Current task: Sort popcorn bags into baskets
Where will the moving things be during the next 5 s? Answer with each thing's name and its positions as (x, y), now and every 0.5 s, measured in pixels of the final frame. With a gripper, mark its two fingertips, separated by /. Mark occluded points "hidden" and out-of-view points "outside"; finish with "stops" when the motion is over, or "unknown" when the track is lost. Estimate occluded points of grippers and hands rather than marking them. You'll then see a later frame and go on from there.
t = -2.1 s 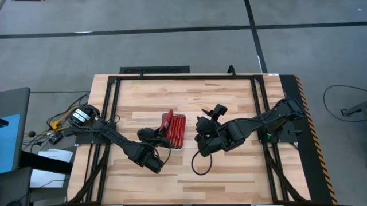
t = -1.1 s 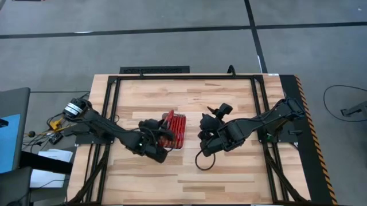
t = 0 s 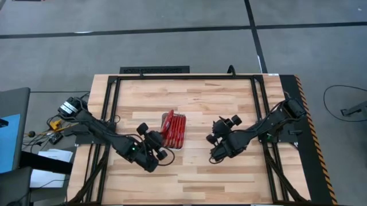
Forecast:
robot's left gripper: (165, 133)/(167, 135) (162, 131)/(165, 137) (156, 131)/(163, 141) (161, 128)/(168, 137) (165, 130)/(167, 132) (171, 129)/(171, 129) (166, 137)/(167, 137) (168, 130)/(171, 134) (168, 126)/(172, 129) (167, 125)/(171, 129) (148, 127)/(152, 130)
robot's right gripper: (213, 120)/(219, 116) (208, 126)/(212, 122) (204, 137)/(205, 132) (205, 136)/(206, 132) (205, 138)/(206, 134) (206, 138)/(206, 134) (206, 138)/(207, 134) (205, 135)/(206, 130) (203, 130)/(204, 126) (202, 126)/(204, 122) (192, 129)/(193, 126)

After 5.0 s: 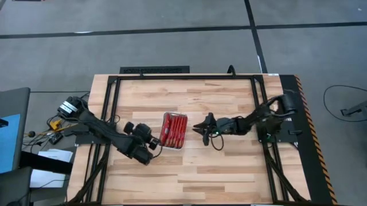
robot's left gripper: (148, 127)/(152, 130) (157, 132)/(160, 135) (158, 133)/(161, 136) (145, 120)/(146, 121) (145, 113)/(145, 113) (141, 112)/(141, 112) (143, 114)/(143, 114) (145, 119)/(145, 119) (145, 122)/(145, 122) (145, 122)/(145, 122) (147, 124)/(147, 124)
robot's right gripper: (192, 129)/(193, 126) (184, 132)/(184, 129) (189, 131)/(190, 128) (199, 125)/(199, 124) (218, 112)/(218, 111) (220, 110)/(220, 110) (224, 110)/(224, 110) (224, 115)/(224, 115) (230, 115)/(230, 115) (231, 120)/(231, 120) (229, 114)/(229, 112)

